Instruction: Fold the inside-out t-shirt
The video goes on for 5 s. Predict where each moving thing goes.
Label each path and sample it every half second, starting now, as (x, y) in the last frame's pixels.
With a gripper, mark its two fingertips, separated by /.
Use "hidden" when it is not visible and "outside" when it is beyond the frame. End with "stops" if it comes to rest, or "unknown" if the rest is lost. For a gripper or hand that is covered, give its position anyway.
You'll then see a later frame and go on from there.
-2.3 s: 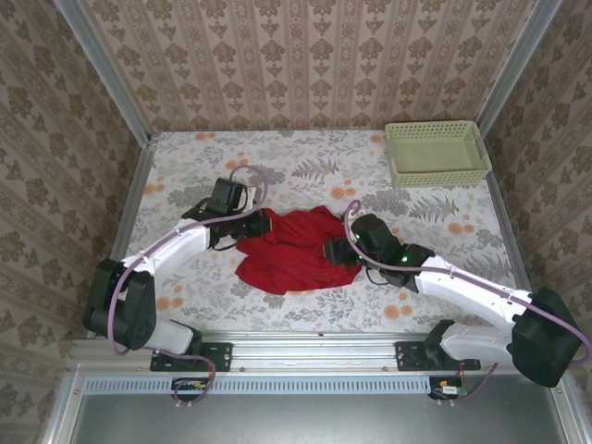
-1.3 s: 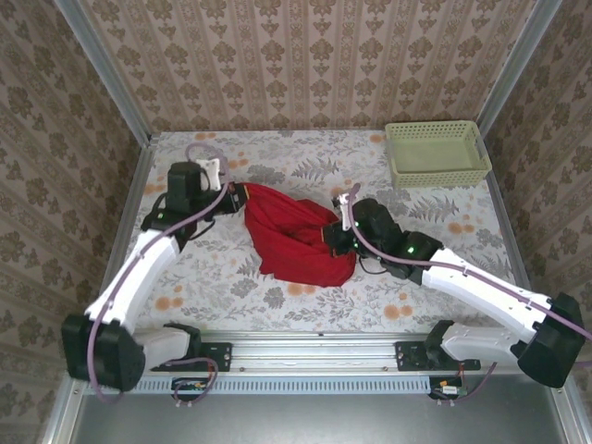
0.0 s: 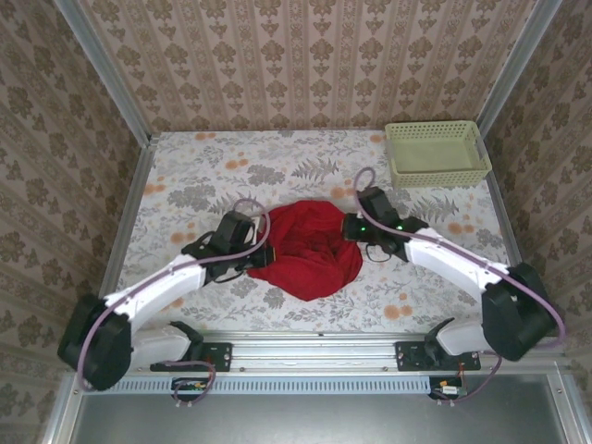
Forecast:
red t-shirt: (308, 250) (308, 254) (308, 255) (308, 255) (307, 255) (306, 257) (306, 258) (306, 258) (311, 218) (315, 232) (317, 241)
robot's left gripper: (272, 254)/(272, 254) (255, 252)/(273, 252) (266, 256)/(281, 254) (263, 264)/(278, 262) (252, 258)/(264, 255) (267, 239)/(284, 239) (287, 250)/(300, 250) (295, 238)/(296, 238) (259, 155)/(259, 155) (257, 189)/(258, 189) (250, 207)/(270, 203)
robot's right gripper: (345, 226)/(345, 226) (334, 232)/(355, 229) (313, 247)/(330, 243) (311, 244)/(319, 243) (317, 219)/(318, 219) (343, 242)/(344, 242) (345, 246)/(346, 246) (347, 244)/(348, 244) (365, 184)/(365, 184) (352, 181)/(356, 182) (310, 207)/(334, 202)

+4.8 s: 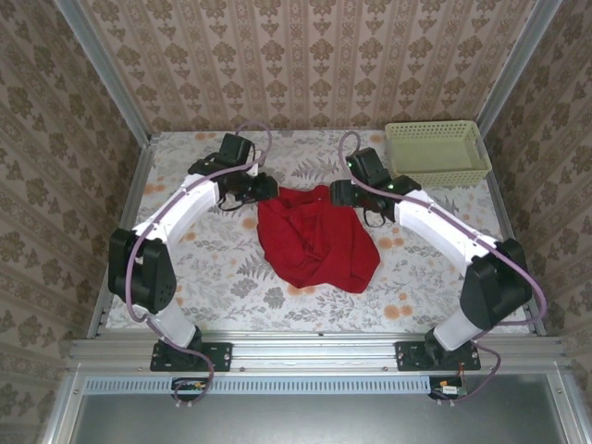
robot's left gripper: (267, 195)/(275, 193) (263, 235)/(281, 233) (287, 251)/(299, 250) (284, 244)/(284, 244) (305, 249)/(320, 253) (294, 249)/(294, 249) (279, 222)/(279, 223) (254, 225)/(266, 225) (287, 233)/(300, 236) (292, 228)/(301, 230) (293, 230)/(302, 233)
robot's right gripper: (336, 193)/(360, 192) (295, 216)/(314, 211) (300, 215)/(301, 215) (326, 200)/(327, 200) (336, 203)/(336, 203) (348, 199)/(348, 199) (359, 208)/(359, 208) (335, 196)/(336, 196) (331, 188)/(332, 188) stops

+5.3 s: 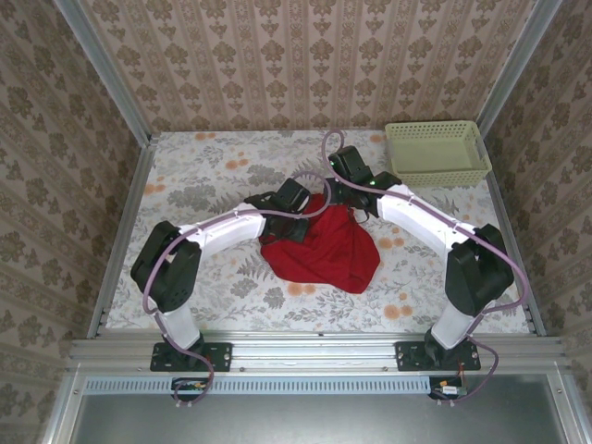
robot's left gripper: (298, 231)/(298, 231) (301, 206)/(301, 206) (288, 253)/(294, 256) (290, 249)/(306, 253) (297, 257)/(298, 257) (283, 276)/(292, 279) (321, 268)/(330, 275) (302, 250)/(310, 253) (299, 249)/(310, 252) (278, 236)/(287, 237) (297, 247)/(305, 250)
robot's right gripper: (333, 190)/(334, 190) (341, 190)/(341, 190) (356, 202)/(356, 202) (359, 209)/(360, 209) (364, 208)/(365, 208) (363, 216)/(364, 216) (350, 207)/(351, 207) (351, 210)/(352, 210) (352, 214)/(353, 214) (349, 209)/(349, 210) (345, 208)/(346, 208)

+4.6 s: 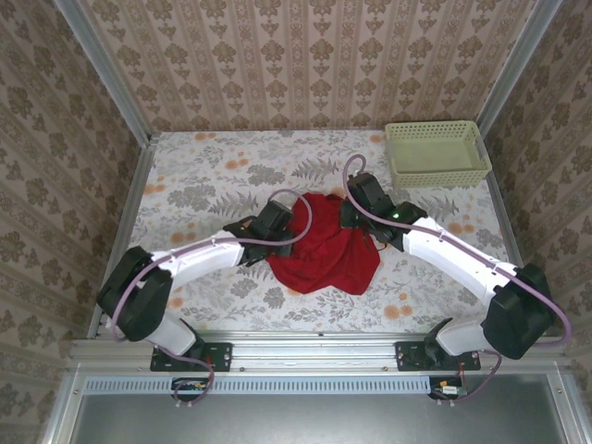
red t-shirt: (324, 243) (324, 243) (324, 243) (324, 243) (322, 243) (322, 238) (328, 233) (332, 234) stops
robot's left gripper: (280, 238)/(289, 240) (297, 249)/(305, 252) (297, 248)/(304, 250) (302, 243)/(303, 243) (299, 221)/(300, 221) (276, 218)/(276, 218) (279, 232)/(279, 232) (288, 216)/(296, 220) (308, 246)/(319, 251) (312, 246)/(325, 252) (318, 243)/(329, 247)
robot's right gripper: (348, 208)/(349, 209) (345, 208)/(346, 208) (345, 208)/(346, 208) (348, 207)/(348, 207) (356, 189)/(357, 190) (358, 183)/(359, 183) (370, 182)/(371, 182) (375, 165)/(376, 165) (368, 175)/(369, 175) (367, 176)/(368, 176) (365, 179)/(366, 179)

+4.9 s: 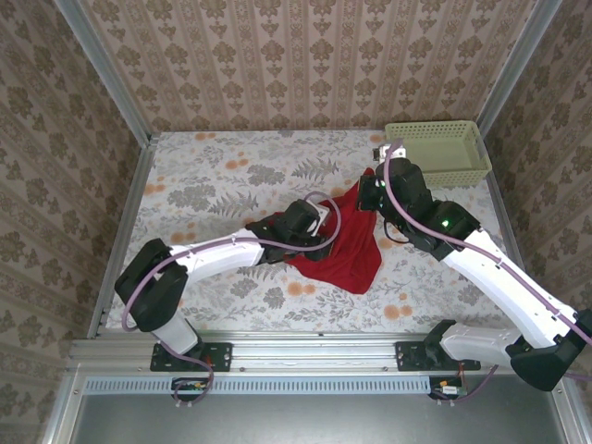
red t-shirt: (332, 237) (332, 237) (332, 237) (333, 240) (330, 232) (354, 216) (297, 247) (276, 258) (276, 258) (289, 257) (311, 257)
robot's left gripper: (319, 242)/(328, 246) (318, 245)/(328, 250) (324, 244)/(324, 244) (322, 223)/(322, 223) (261, 212)/(261, 212) (273, 199)/(274, 199) (177, 245)/(178, 245) (207, 241)/(229, 233) (283, 238)/(302, 239) (297, 249)/(298, 249) (290, 220)/(291, 220)
robot's right gripper: (365, 179)/(366, 179) (365, 179)/(366, 179) (366, 178)/(367, 178) (377, 177)/(378, 177) (386, 173)/(387, 173) (412, 139)/(413, 139) (289, 195)/(303, 192) (353, 205)/(376, 206) (345, 224)/(366, 227) (354, 232)/(354, 232) (372, 204)/(373, 204)

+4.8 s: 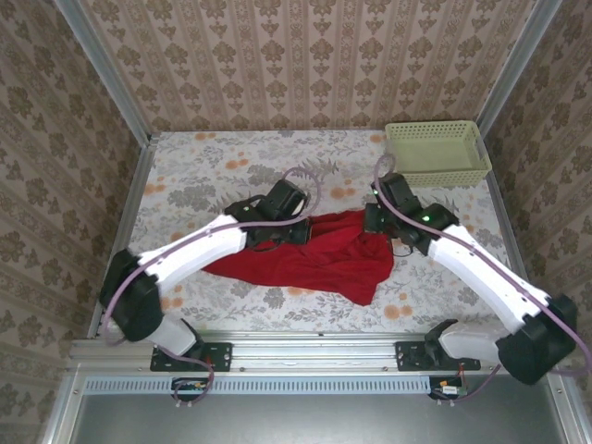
robot's left gripper: (305, 233)/(306, 233) (245, 224)/(245, 224) (245, 234)/(246, 233) (241, 234)/(242, 234) (242, 235)/(242, 235) (227, 232)/(227, 232) (220, 236)/(227, 234) (250, 243)/(265, 242) (286, 242)/(298, 241) (293, 247)/(294, 247) (288, 252)/(288, 252)
robot's right gripper: (372, 215)/(372, 216) (331, 203)/(337, 203) (311, 225)/(326, 216) (303, 243)/(316, 237) (315, 241)/(325, 237) (315, 219)/(316, 219) (308, 231)/(309, 231) (291, 230)/(302, 228) (310, 240)/(323, 238) (308, 238)/(323, 237) (321, 238)/(322, 238)

